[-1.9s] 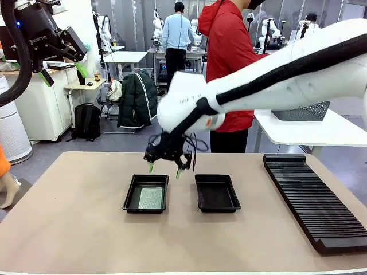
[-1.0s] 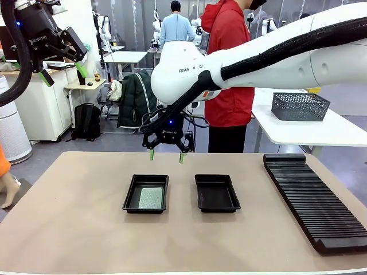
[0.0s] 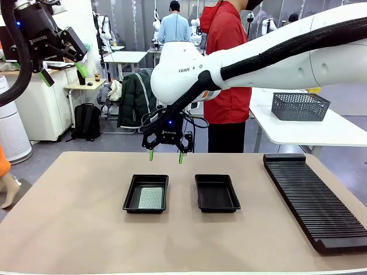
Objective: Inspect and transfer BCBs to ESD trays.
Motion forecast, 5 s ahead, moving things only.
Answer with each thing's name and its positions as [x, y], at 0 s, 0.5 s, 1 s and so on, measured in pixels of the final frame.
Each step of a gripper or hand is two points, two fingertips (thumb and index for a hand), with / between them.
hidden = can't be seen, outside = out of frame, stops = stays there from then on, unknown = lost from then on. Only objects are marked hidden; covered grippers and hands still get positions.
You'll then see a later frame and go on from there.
robot's left gripper: [85, 76]/[54, 84] [85, 76]/[54, 84] [88, 79]/[57, 87] [106, 96]/[76, 102] [126, 119]/[98, 125] [139, 141]/[113, 145] [143, 155]/[117, 157] [146, 168]/[121, 169] [144, 179]/[120, 179] [142, 184]/[119, 182] [140, 188]/[117, 186]
robot's right gripper: [179, 161]/[152, 158] [179, 161]/[152, 158] [180, 149]/[153, 143] [195, 141]/[168, 129] [205, 141]/[182, 124] [210, 145]/[190, 126] [215, 147]/[195, 129] stops

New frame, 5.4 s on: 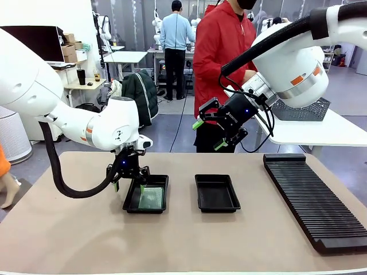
black plastic tray: [146, 194] [146, 194] [146, 194] [146, 194] [145, 194] [145, 193] [145, 192] [145, 191] [144, 187] [128, 183] [96, 183]
green circuit board: [151, 198] [151, 198] [151, 198] [151, 198] [151, 198] [150, 198] [150, 197] [149, 196] [148, 192] [133, 188] [100, 189]
green circuit board: hidden hidden [291, 123] [324, 169] [325, 199] [326, 202] stops
hand on the left: [257, 73]/[258, 78] [224, 103]/[222, 110] [206, 123]/[206, 130] [206, 134]/[206, 139] [205, 134]/[205, 138] [203, 135]/[202, 140] [199, 139]/[197, 143] [195, 142]/[193, 147] [197, 144]/[195, 149] [208, 143]/[205, 147] outside
hand on the right: outside outside [296, 115]/[301, 119] [325, 158]/[331, 162] [327, 188]/[332, 193] [318, 183]/[322, 188] [292, 159]/[295, 163] [267, 134]/[269, 138] [247, 123]/[249, 127] outside outside
robot's left gripper: [141, 192]/[118, 190] [141, 192]/[118, 190] [140, 192]/[119, 191] [136, 194]/[120, 193] [135, 193]/[125, 192] [132, 193]/[128, 193] [131, 192]/[130, 192] [133, 192]/[132, 192] [131, 185]/[130, 185] [120, 181]/[119, 181] [85, 181]/[84, 181]

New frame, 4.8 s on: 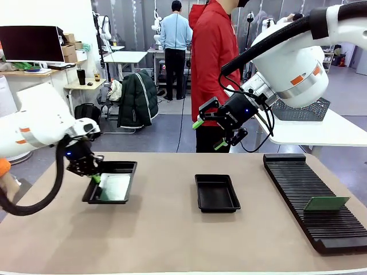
black plastic tray: [110, 182] [74, 185] [55, 187] [55, 189] [57, 191] [57, 193] stops
green circuit board: [115, 188] [79, 191] [60, 193] [59, 195] [61, 197] stops
robot's left gripper: [100, 181]/[99, 181] [64, 183]/[63, 183] [42, 186]/[41, 186] [44, 187]/[43, 187] [46, 190]/[46, 190] [47, 190]/[45, 190] [49, 188]/[36, 189] [45, 182]/[27, 184] [33, 159]/[8, 159] [29, 141]/[1, 139] [29, 137]/[0, 135]

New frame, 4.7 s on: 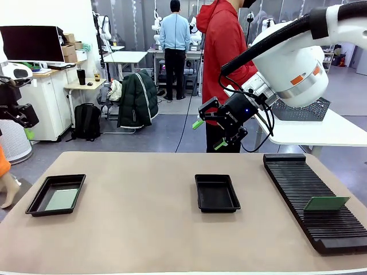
robot's right gripper: [214, 147]/[194, 128] [214, 147]/[194, 128] [214, 147]/[194, 128] [214, 147]/[194, 128] [214, 147]/[194, 128] [238, 148]/[218, 131] [302, 141]/[288, 136] [366, 127]/outside outside outside outside

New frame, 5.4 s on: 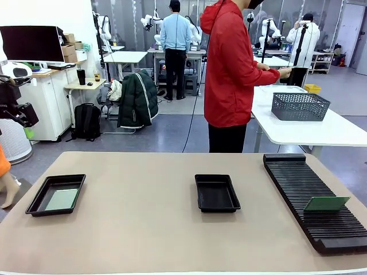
hand on the left: [291, 69]/[290, 73] [290, 70]/[290, 74] [290, 71]/[288, 75] [286, 72]/[285, 76] [271, 89]/[269, 93] [252, 110]/[250, 115] [235, 128]/[232, 133] [226, 132]/[223, 137] [221, 130]/[218, 135] [221, 130]/[218, 135] [233, 134]/[230, 139]
hand on the right: [265, 68]/[270, 69] [266, 69]/[270, 70] [267, 69]/[271, 70] [270, 69]/[274, 70] [274, 76]/[278, 78] [277, 85]/[282, 86] [279, 91]/[284, 92] [275, 87]/[281, 87] outside outside outside
robot's right gripper: outside outside [366, 160]/outside [351, 160]/outside [337, 165]/[355, 188] [328, 179]/[345, 200] [324, 187]/[341, 208] [321, 190]/[337, 210] [322, 193]/[337, 213] stops

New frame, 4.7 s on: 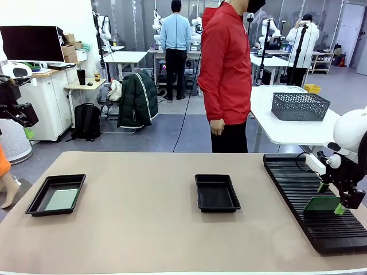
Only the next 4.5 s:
green circuit board: [326, 204] [326, 204] [326, 204] [326, 204] [326, 204] [326, 204] [326, 204] [327, 203] [335, 188] [349, 158]
hand on the left: [222, 131]/[220, 135] [240, 137]/[237, 142] [248, 137]/[245, 142] [252, 132]/[249, 137] [249, 130]/[246, 134] [245, 129]/[241, 134] stops
robot's right gripper: [322, 193]/[337, 213] [322, 193]/[336, 212] [322, 196]/[335, 212] [323, 198]/[333, 211] [324, 200]/[332, 210] [325, 203]/[330, 208] [326, 203]/[328, 205] [327, 201]/[327, 201] [331, 197]/[331, 197] [348, 157]/[349, 157]

